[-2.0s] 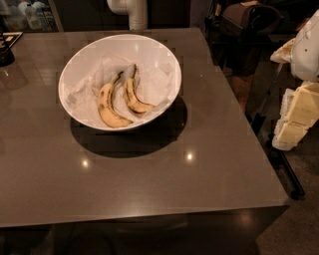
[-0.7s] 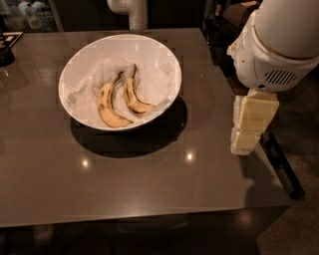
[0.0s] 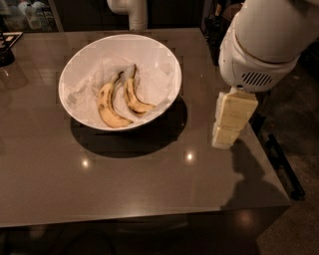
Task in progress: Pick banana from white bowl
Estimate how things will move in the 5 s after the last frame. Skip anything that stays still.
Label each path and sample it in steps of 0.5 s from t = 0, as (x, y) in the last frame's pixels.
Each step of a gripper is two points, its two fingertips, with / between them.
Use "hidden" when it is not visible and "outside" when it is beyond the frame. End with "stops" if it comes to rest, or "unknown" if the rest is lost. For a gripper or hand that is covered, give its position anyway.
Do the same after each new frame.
robot gripper: (221, 146)/(228, 54) (215, 143)/(225, 52) (200, 135)/(212, 47) (162, 116)/(170, 37) (146, 107)/(157, 35) (137, 107)/(151, 40) (128, 107)/(145, 45) (123, 102)/(143, 49) (124, 99)/(145, 54) (129, 99)/(151, 60) (134, 99)/(157, 66)

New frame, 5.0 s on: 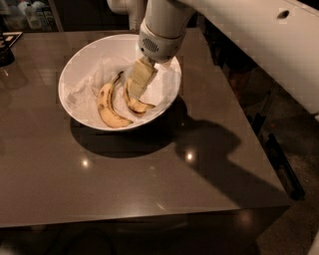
robot gripper: (134, 99)/(157, 66) (130, 103)/(153, 73) (127, 107)/(149, 81) (129, 108)/(147, 89) (130, 110)/(149, 90) (131, 112)/(148, 93) (132, 113)/(148, 96) (134, 113)/(146, 98) (135, 113)/(143, 100) (134, 111)/(141, 99) (131, 109)/(138, 97)

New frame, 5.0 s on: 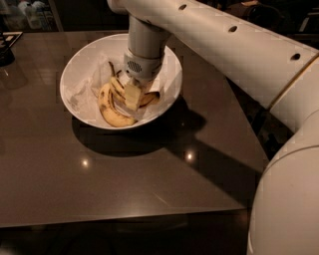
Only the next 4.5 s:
spotted yellow banana: (131, 92) (126, 90) (120, 86) (117, 84) (113, 83) (109, 82) (105, 81) (110, 85) (117, 91) (122, 95)
robot gripper: (131, 109)/(138, 97) (128, 107)/(134, 94) (124, 104)/(130, 91) (122, 102)/(128, 88) (120, 101)/(126, 87) (117, 100)/(123, 86) (115, 100)/(121, 85) (119, 106)/(125, 90) (126, 115)/(132, 98) (131, 121)/(137, 103)

